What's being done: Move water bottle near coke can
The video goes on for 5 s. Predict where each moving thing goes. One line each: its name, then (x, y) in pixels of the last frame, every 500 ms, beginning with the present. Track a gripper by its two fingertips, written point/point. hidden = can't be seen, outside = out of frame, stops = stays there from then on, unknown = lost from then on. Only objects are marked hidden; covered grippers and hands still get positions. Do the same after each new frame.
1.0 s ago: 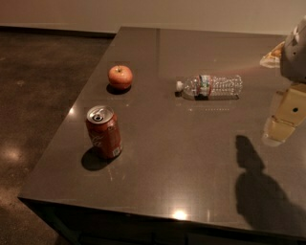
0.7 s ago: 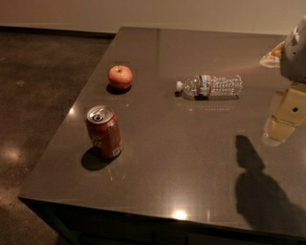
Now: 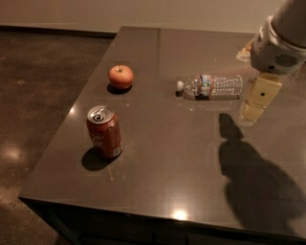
clear plastic water bottle: (210, 86) (210, 86) (210, 86) (210, 86) (210, 86) (209, 86) (202, 88) (183, 98) (161, 113) (147, 122) (141, 125)
red coke can: (104, 132) (104, 132) (104, 132) (104, 132) (104, 132) (104, 132) (104, 132) (104, 132) (104, 132) (93, 139) (91, 141)
robot gripper: (246, 123)/(238, 57) (233, 111)/(226, 55) (220, 100)/(215, 52) (220, 100)/(214, 58) (219, 100)/(213, 64) (217, 96)/(214, 75) (209, 96)/(206, 80) (192, 107)/(188, 91) (171, 122)/(166, 104) (156, 132)/(152, 113) (152, 134)/(147, 115)

